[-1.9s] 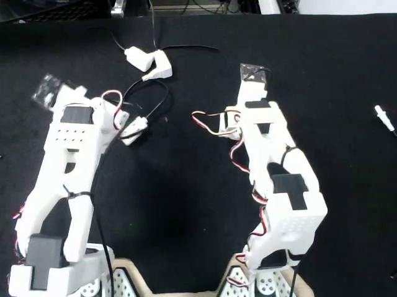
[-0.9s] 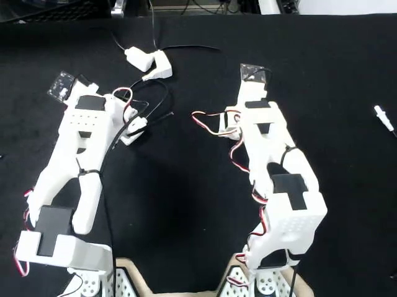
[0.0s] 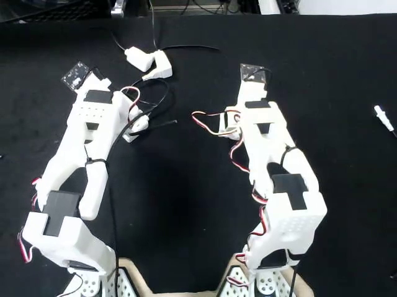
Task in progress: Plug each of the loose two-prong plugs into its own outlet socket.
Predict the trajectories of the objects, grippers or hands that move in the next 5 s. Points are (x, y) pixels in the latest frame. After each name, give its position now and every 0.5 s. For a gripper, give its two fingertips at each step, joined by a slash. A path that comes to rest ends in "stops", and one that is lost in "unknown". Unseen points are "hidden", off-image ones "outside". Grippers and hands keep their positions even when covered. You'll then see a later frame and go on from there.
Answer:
white power adapter with two black leads: (135, 128) (135, 129) (136, 132) (136, 135) (134, 134) (133, 134) (133, 134) (133, 134) (138, 142) (133, 145) hidden
left gripper: (145, 123)/(125, 140) (146, 126)/(127, 144) (147, 130)/(129, 147) (145, 132)/(128, 149) (130, 124)/(115, 146) (109, 110)/(93, 133) (84, 91)/(66, 115) (29, 106)/(13, 133) (51, 152)/(37, 178) (55, 157)/(41, 183) (55, 157)/(41, 183)
right gripper: (248, 135)/(234, 139) (248, 135)/(234, 139) (248, 135)/(234, 139) (248, 135)/(234, 139) (248, 135)/(234, 139) (247, 135)/(234, 139) (246, 135)/(232, 140) (223, 139)/(210, 145) (166, 144)/(151, 158) (147, 142)/(131, 159) (130, 150)/(115, 168)

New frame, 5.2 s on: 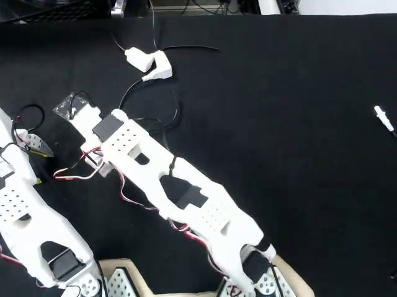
white power adapter with two black leads: hidden hidden hidden hidden (143, 43) (158, 41) (161, 41) stops
right gripper: (123, 153)/(109, 171) (132, 150)/(119, 167) (135, 141)/(123, 156) (142, 89)/(128, 100) (154, 50)/(138, 56) (166, 47)/(149, 52) (195, 40)/(173, 46) (232, 32)/(206, 39) (254, 28)/(225, 35) outside outside

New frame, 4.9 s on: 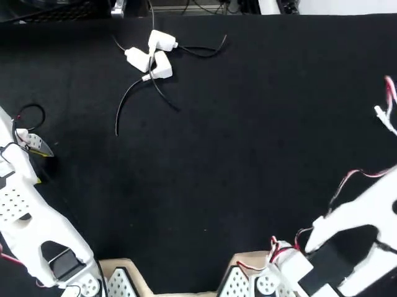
left gripper: (55, 157)/(41, 183) (55, 157)/(41, 183) (55, 157)/(41, 183) (55, 157)/(41, 183) (55, 157)/(41, 183) (55, 157)/(41, 183) (55, 157)/(41, 183) (55, 157)/(41, 183) (54, 157)/(41, 183) (49, 155)/(33, 181) (37, 150)/(15, 179)
right gripper: outside outside outside outside outside outside (378, 102)/(364, 105) (291, 104)/(274, 110) (209, 118)/(192, 127) (170, 149)/(156, 161) (171, 154)/(157, 165)

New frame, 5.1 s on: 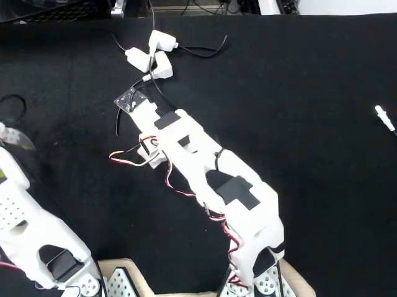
left gripper: (35, 149)/(11, 178) outside outside outside outside outside outside outside outside outside (48, 132)/(25, 147)

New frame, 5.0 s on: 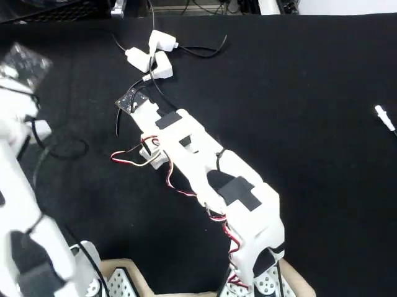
left gripper: (48, 132)/(25, 147) (80, 179)/(62, 189) (107, 195)/(89, 205) (116, 199)/(97, 212) (123, 206)/(103, 220) (125, 218)/(104, 228) (108, 211)/(89, 221) (99, 204)/(81, 215) (115, 205)/(91, 217) (107, 199)/(95, 205) (107, 185)/(95, 193)

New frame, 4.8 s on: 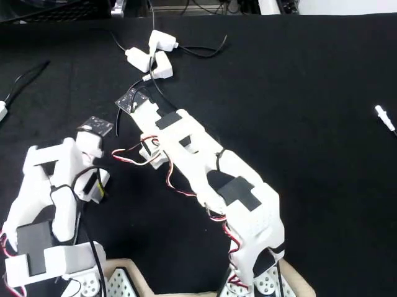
white rectangular socket block: hidden hidden hidden hidden (10, 193) (18, 194) (31, 190) (31, 190) (34, 191) (44, 194) (46, 194)
left gripper: (105, 196)/(96, 202) (109, 168)/(94, 180) (82, 156)/(62, 174) outside (17, 200)/(2, 192) (23, 203)/(6, 194) (24, 206)/(10, 193) (14, 210)/(1, 192) (14, 197)/(7, 208) (32, 192)/(28, 206) (38, 198)/(34, 209)

